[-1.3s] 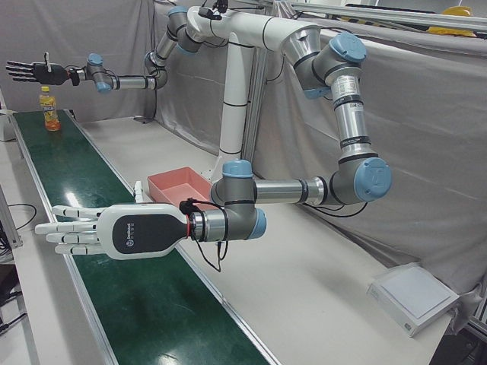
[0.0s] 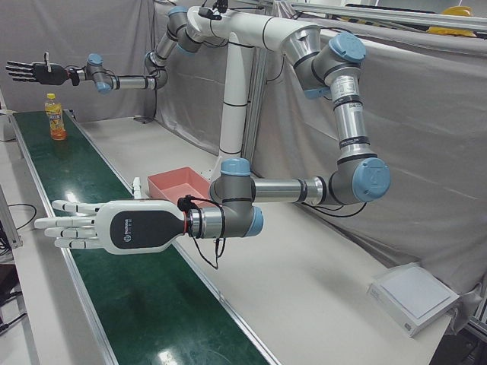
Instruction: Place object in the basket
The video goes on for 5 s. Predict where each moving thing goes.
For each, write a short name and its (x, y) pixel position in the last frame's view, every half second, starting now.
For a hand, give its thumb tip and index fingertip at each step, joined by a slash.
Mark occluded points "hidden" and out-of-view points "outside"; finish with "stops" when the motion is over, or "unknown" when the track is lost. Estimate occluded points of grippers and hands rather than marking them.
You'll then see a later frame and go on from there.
orange drink bottle with yellow cap: (55, 118) (57, 120) (60, 123) (62, 127) (65, 130) (67, 134) (70, 138) (73, 142) (75, 147) (78, 150) (82, 156)
right robot hand: (137, 179)/(53, 204) (136, 186)/(49, 215) (135, 189)/(50, 219) (134, 189)/(51, 219) (133, 188)/(50, 217) (133, 187)/(50, 215) (133, 187)/(50, 215) (133, 188)/(51, 215) (133, 188)/(52, 215) (133, 188)/(52, 216) (126, 187)/(47, 214)

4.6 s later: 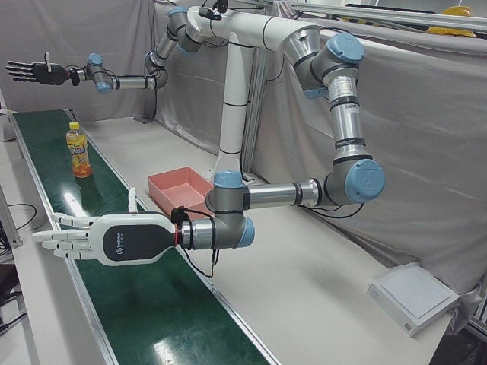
orange drink bottle with yellow cap: (78, 151) (82, 157) (86, 162) (89, 167) (92, 172) (96, 177) (93, 178) (90, 178) (101, 170) (117, 158) (133, 147)
right robot hand: (132, 189)/(52, 216) (124, 187)/(46, 213) (117, 183)/(43, 208) (114, 176)/(46, 196) (111, 168)/(49, 185) (111, 163)/(51, 178) (107, 166)/(59, 177) (103, 169)/(67, 176) (113, 163)/(83, 167) (128, 153)/(103, 156) (143, 143)/(122, 144)

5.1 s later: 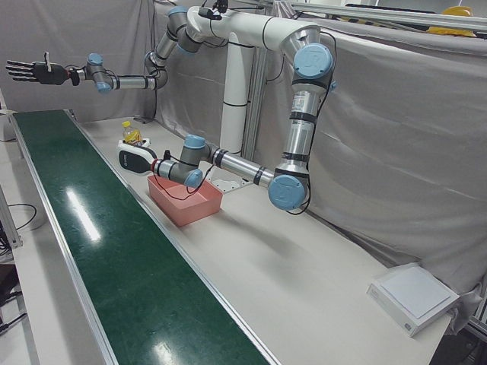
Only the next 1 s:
orange drink bottle with yellow cap: (135, 144) (144, 152) (153, 159)
right robot hand: (146, 141)/(126, 142) (157, 142)/(134, 144) (167, 144)/(142, 145)

